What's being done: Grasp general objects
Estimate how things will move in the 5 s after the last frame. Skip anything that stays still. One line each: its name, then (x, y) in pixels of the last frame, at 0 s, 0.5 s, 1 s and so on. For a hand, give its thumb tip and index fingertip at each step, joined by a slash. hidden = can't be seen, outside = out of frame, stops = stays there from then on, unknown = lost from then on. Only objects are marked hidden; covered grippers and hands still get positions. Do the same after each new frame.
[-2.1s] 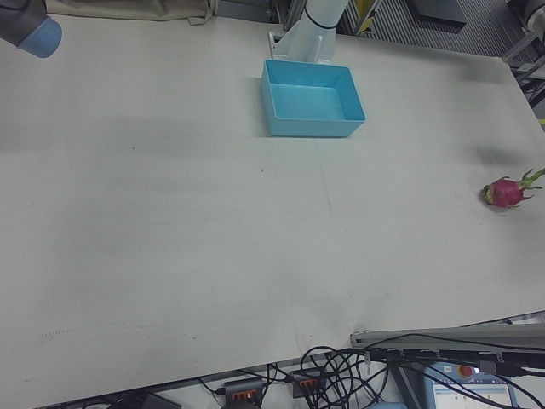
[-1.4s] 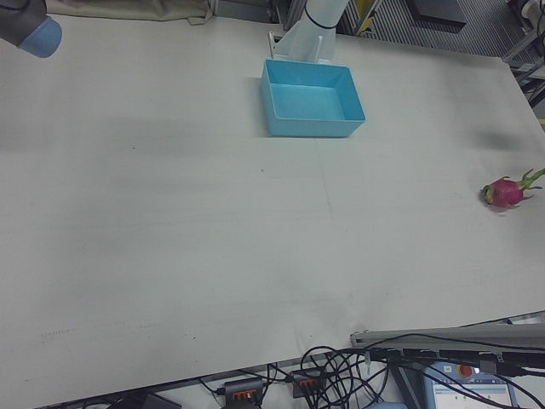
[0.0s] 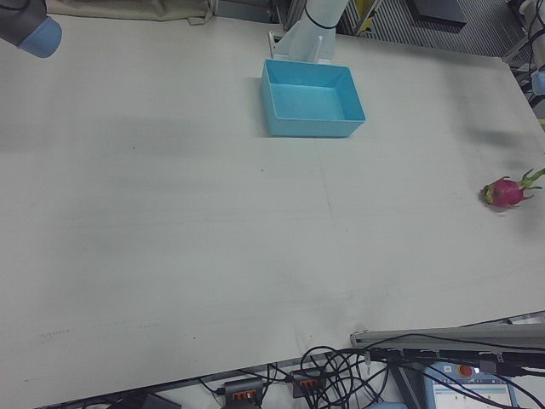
five-fingered robot hand: outside (513, 154)/(540, 199) (514, 157)/(541, 201) (511, 159)/(539, 202) (506, 160)/(534, 200) (502, 162)/(531, 201) (500, 166)/(530, 205) (498, 169)/(529, 210) (497, 172)/(527, 212) (497, 174)/(523, 211) (496, 178)/(518, 209)

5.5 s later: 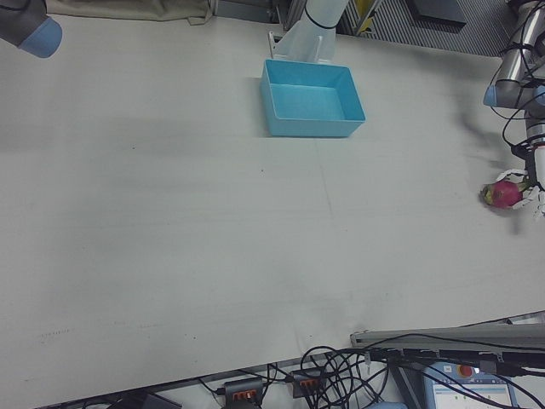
pink dragon fruit: (506, 193) (505, 192) (508, 177) (500, 165) (461, 168) stops
five-fingered robot hand: (496, 181)/(513, 207) (497, 179)/(511, 205) (507, 161)/(514, 191) (518, 146)/(519, 179) (526, 142)/(529, 177) (530, 135)/(536, 174) (533, 128)/(542, 172) (532, 121)/(543, 168) outside outside outside

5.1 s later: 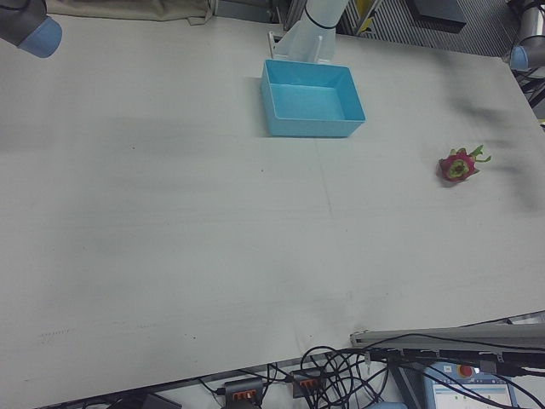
five-fingered robot hand: outside outside (529, 123)/(543, 172) (530, 128)/(543, 177) (531, 134)/(543, 184) (531, 135)/(543, 186) outside outside outside outside (515, 125)/(539, 184)

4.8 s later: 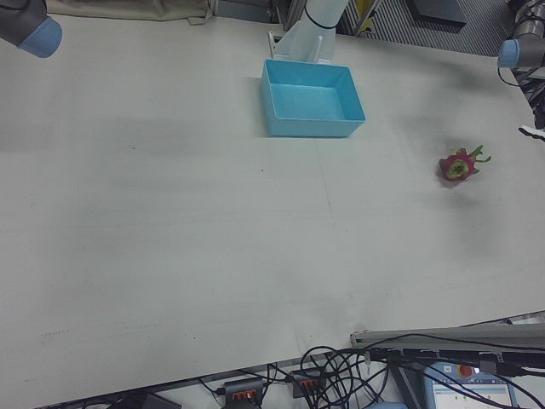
five-fingered robot hand: (519, 129)/(543, 187) (509, 121)/(532, 179) (507, 118)/(532, 174) (511, 118)/(541, 171) (502, 115)/(527, 168) (497, 119)/(516, 170) (498, 126)/(517, 176) (498, 129)/(516, 179) (497, 128)/(515, 179) (502, 130)/(525, 180) (505, 131)/(533, 181)

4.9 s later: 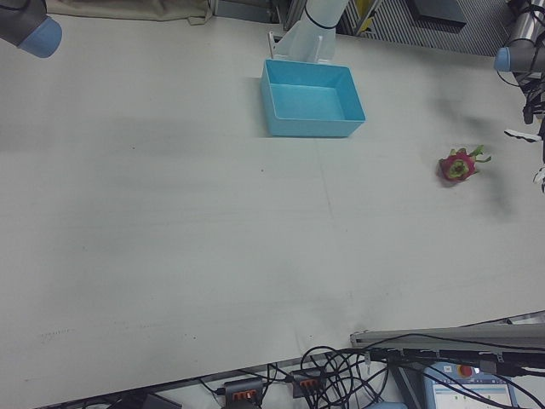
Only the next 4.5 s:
five-fingered robot hand: (505, 131)/(533, 181) outside outside outside outside outside outside (488, 110)/(501, 160) (474, 123)/(484, 173) (462, 135)/(468, 185)

